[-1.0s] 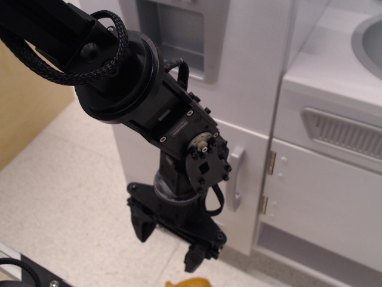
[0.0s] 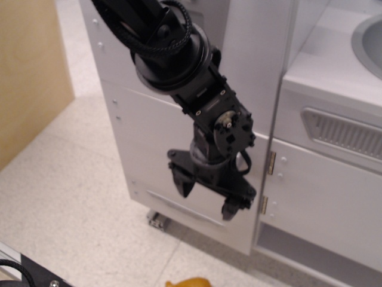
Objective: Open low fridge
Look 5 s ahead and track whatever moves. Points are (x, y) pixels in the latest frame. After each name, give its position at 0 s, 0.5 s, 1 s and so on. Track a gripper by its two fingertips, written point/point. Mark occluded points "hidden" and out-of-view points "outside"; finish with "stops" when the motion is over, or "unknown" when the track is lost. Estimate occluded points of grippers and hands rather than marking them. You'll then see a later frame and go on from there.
white lower fridge door: (186, 166) (186, 166) (186, 166) (185, 168) (180, 176) (161, 192) (156, 195) (156, 195) (156, 195) (138, 201) (112, 199)
black robot gripper: (185, 197)/(226, 219) (194, 173)/(233, 191) (214, 173)/(234, 183) (218, 180)/(230, 185) (200, 196)/(212, 202) (147, 206)/(170, 220) (146, 182)/(185, 205) (175, 187)/(213, 209) (203, 192)/(241, 213) (161, 212)/(197, 239) (128, 200)/(162, 227)

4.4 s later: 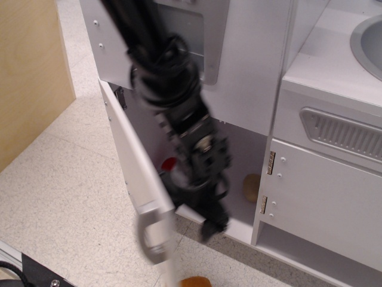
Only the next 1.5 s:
white lower fridge door: (143, 201) (117, 199) (92, 197) (66, 195)
black robot gripper: (167, 214)/(204, 242) (135, 202)/(169, 230) (103, 191)/(134, 218) (70, 179)/(98, 206)

